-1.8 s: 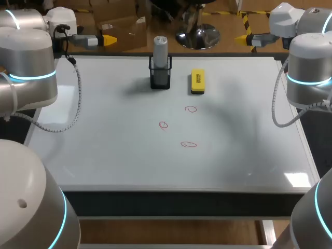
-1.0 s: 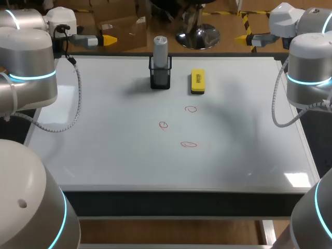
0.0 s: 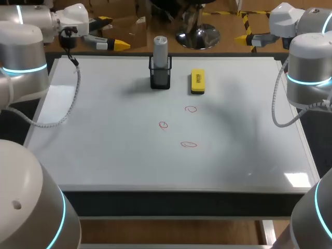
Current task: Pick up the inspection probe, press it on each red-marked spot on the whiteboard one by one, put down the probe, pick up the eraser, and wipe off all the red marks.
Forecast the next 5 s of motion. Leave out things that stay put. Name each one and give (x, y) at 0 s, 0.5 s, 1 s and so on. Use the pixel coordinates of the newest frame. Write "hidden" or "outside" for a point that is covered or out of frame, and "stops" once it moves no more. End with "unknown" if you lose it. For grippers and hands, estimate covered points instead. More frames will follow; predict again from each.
gray inspection probe: (161, 61) (161, 61) (161, 61) (161, 61) (161, 61) (161, 61) (161, 60) (160, 56) (160, 46) (159, 32) (142, 30)
robot's left gripper: (120, 31) (134, 35) (146, 42) (156, 49) (164, 53) (168, 51) (167, 50) (166, 47) (166, 36) (165, 20) (148, 18)

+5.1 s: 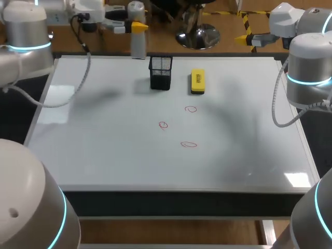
gray inspection probe: (137, 30) (123, 36) (111, 41) (108, 42) stops
robot's left gripper: (143, 18) (126, 24) (116, 29) (112, 31) stops
robot's right gripper: (251, 28) (251, 28) (251, 28) (251, 28) (247, 31) (238, 41) (234, 46) (234, 41) (233, 40) (223, 46) (213, 60)

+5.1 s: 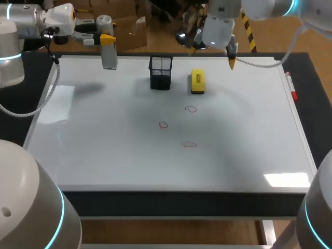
gray inspection probe: (107, 42) (107, 42) (107, 42) (107, 42) (107, 42) (107, 42) (107, 42) (108, 42) (108, 43) (109, 43) (116, 52)
yellow whiteboard eraser: (198, 81) (198, 81) (198, 81) (198, 81) (200, 80) (216, 74) (243, 76) (258, 80) (260, 81) (262, 82) (262, 83)
robot's left gripper: (112, 31) (112, 31) (112, 31) (112, 31) (112, 31) (112, 31) (112, 31) (112, 31) (112, 31) (112, 31) (121, 40)
robot's right gripper: (212, 62) (204, 69) (201, 77) (201, 80) (202, 80) (217, 72) (246, 73) (263, 81) stops

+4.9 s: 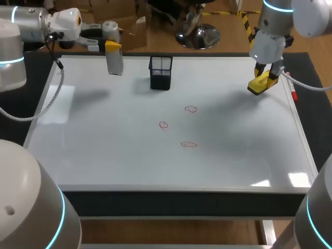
gray inspection probe: (113, 48) (129, 68) (140, 86) (150, 93) (159, 99) (162, 101) (163, 102) (162, 103) (161, 101) (152, 99) (130, 103)
robot's left gripper: (118, 37) (135, 57) (146, 74) (157, 84) (166, 89) (169, 91) (170, 92) (169, 93) (169, 93) (160, 88) (137, 90)

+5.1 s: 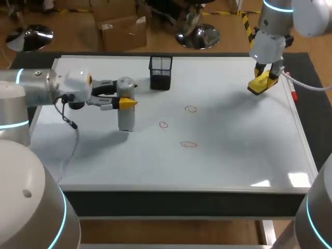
gray inspection probe: (126, 104) (105, 106) (101, 105) (97, 104) (94, 103) stops
yellow whiteboard eraser: (262, 83) (262, 83) (262, 83) (262, 84) (256, 86) (224, 95) (195, 106) (186, 109) (176, 113) (165, 117) (155, 120)
robot's left gripper: (132, 92) (110, 94) (99, 90) stops
robot's right gripper: (264, 81) (264, 81) (264, 81) (264, 81) (261, 84) (226, 93) (193, 105) (175, 113) (172, 113) (166, 117) (154, 118)

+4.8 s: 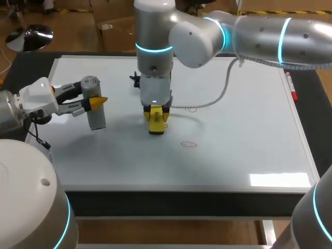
yellow whiteboard eraser: (157, 120) (153, 120) (156, 119) (163, 117) (170, 115) (174, 110) (175, 110) (202, 104) (228, 109) (254, 114) (266, 116)
robot's right gripper: (157, 118) (152, 118) (157, 120) (168, 123) (172, 116) (176, 109) (177, 109) (205, 103) (242, 107) (263, 114) (267, 115)

